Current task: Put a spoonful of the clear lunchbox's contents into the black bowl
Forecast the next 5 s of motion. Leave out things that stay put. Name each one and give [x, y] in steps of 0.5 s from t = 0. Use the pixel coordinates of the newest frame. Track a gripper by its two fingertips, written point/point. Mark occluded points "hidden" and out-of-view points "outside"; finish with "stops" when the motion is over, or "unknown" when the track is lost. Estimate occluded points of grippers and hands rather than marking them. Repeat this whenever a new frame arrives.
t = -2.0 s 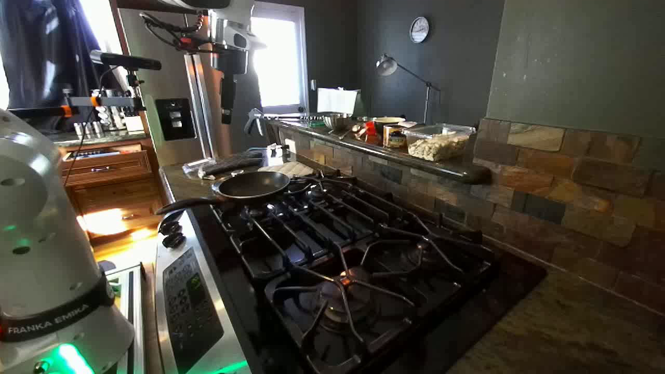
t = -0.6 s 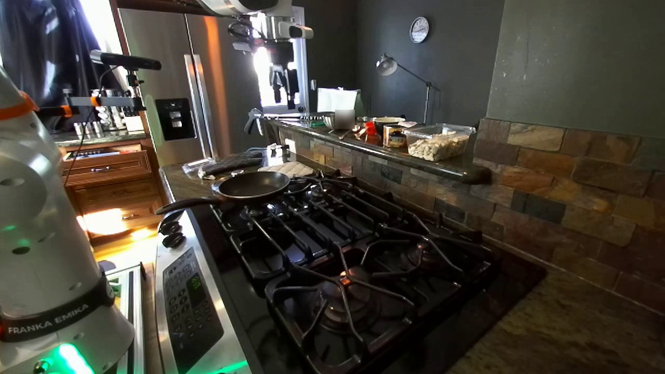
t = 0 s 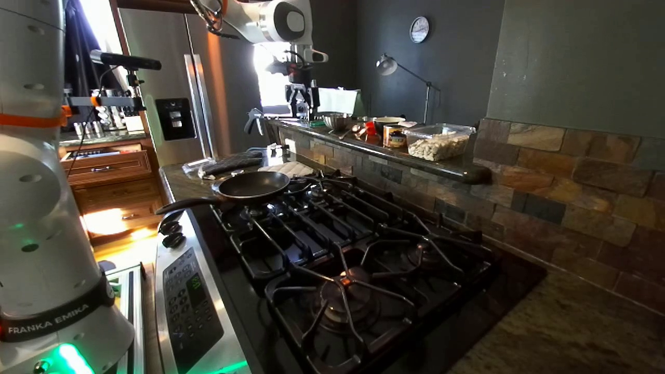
gripper: [311, 120]/[295, 116] [313, 120]/[297, 116] [316, 118]/[299, 115] [330, 113]/[310, 112] [345, 115]/[325, 115] [349, 121]/[329, 121] [351, 125]/[331, 124] [352, 126]/[333, 126] [353, 129]/[334, 128] stops

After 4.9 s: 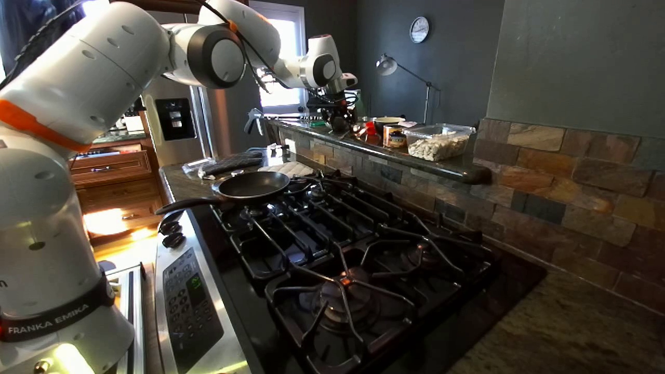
metal spoon: [351, 131] [350, 131] [350, 131] [353, 127] [356, 120] [360, 112] [364, 109] [367, 109] [379, 107] [400, 107] [412, 110]
gripper: [352, 131]/[336, 130] [346, 132]/[342, 132] [345, 132]/[343, 132] [346, 130]/[344, 130] [346, 122]/[344, 122] [353, 112]/[352, 113] [362, 109]/[360, 110] [362, 108]/[360, 109] [376, 107]/[374, 107] [393, 105]/[391, 106] [405, 108]/[403, 108]

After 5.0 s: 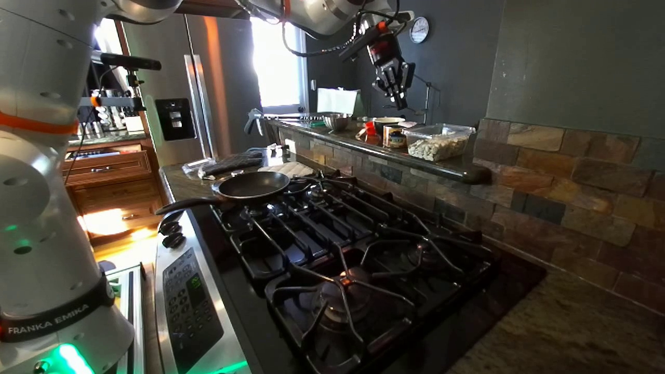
metal spoon: [412, 110] [418, 118] [422, 123] [425, 128] [427, 132] [430, 135] [430, 135] [429, 134] [427, 133] [427, 130] [428, 124]
gripper: [405, 108]/[403, 108] [414, 116]/[412, 117] [416, 118]/[414, 119] [420, 124]/[417, 125] [422, 129]/[419, 130] [426, 130]/[423, 131] [426, 133]/[424, 134] [424, 132]/[422, 132] [422, 131]/[420, 132] [423, 129]/[420, 129] [423, 121]/[421, 122]

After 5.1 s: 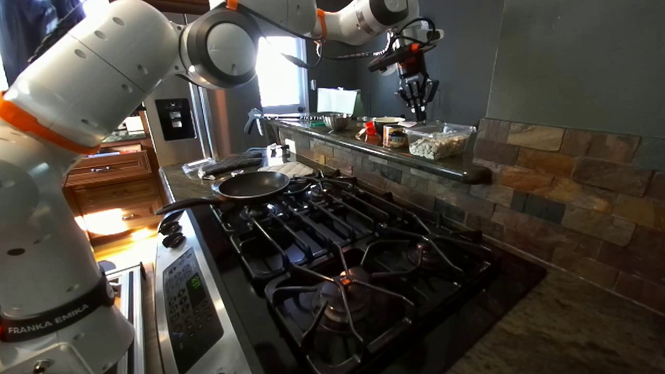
metal spoon: [428, 123] [429, 106] [415, 96] [399, 99] [393, 106] [390, 110] [390, 111] [393, 112] [392, 109] [389, 106] [382, 104]
gripper: [424, 120]/[421, 120] [426, 105]/[424, 106] [411, 94]/[409, 94] [393, 97]/[391, 98] [389, 104]/[387, 105] [385, 109]/[383, 110] [388, 107]/[386, 109] [391, 108]/[389, 110] [391, 100]/[389, 102] [392, 97]/[391, 99] [382, 96]/[381, 98]

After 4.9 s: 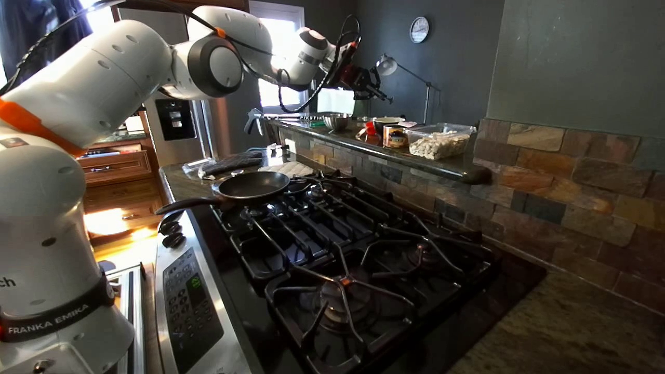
metal spoon: [387, 104] [369, 103] [353, 105] [353, 111] [353, 116] [353, 121] [351, 125] [350, 128] stops
gripper: [386, 96]/[385, 98] [368, 99]/[366, 101] [351, 105]/[349, 106] [343, 113]/[341, 113] [348, 117]/[347, 117] [351, 124]/[349, 124] [349, 126]/[347, 126] [348, 130]/[347, 130] [348, 131]/[347, 131] stops

